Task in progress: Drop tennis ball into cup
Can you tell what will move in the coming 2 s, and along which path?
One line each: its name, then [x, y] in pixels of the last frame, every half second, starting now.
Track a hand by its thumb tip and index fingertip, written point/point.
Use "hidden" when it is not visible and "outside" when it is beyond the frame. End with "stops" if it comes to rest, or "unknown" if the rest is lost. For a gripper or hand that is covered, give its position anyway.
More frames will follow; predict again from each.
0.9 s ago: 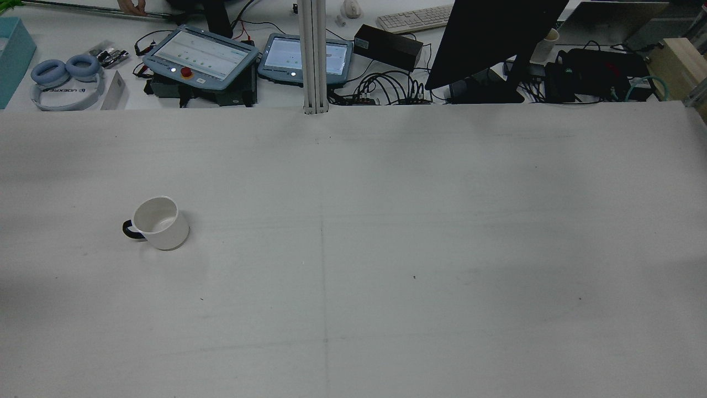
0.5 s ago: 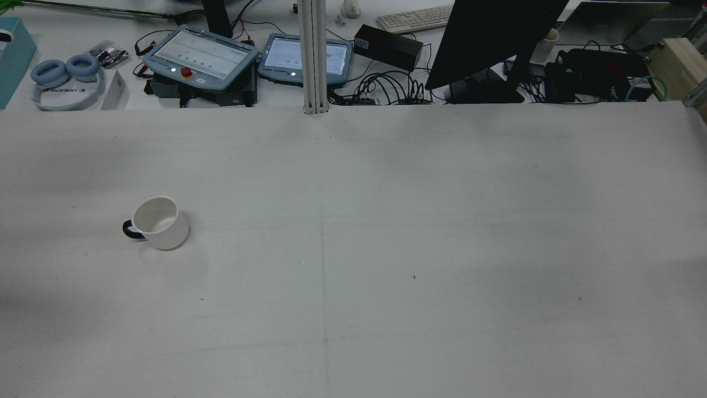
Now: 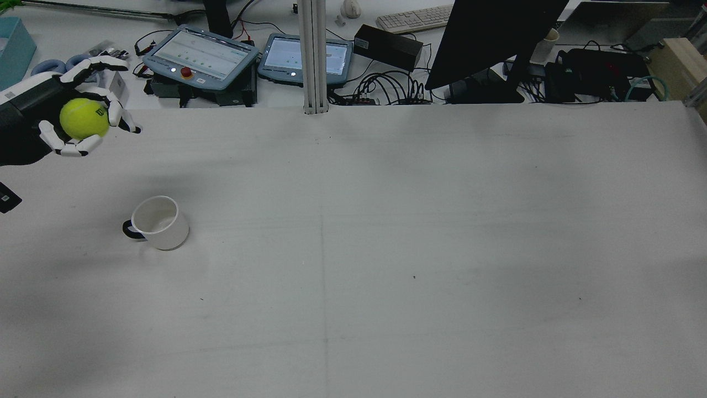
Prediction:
yellow-green tennis ball: [85, 119] [88, 139] [92, 158] [124, 184] [154, 209]
black and white robot hand: [99, 138]/[139, 130] [107, 156]/[131, 147] [114, 174]/[123, 163] [133, 176]/[156, 151] [147, 177]/[182, 142]

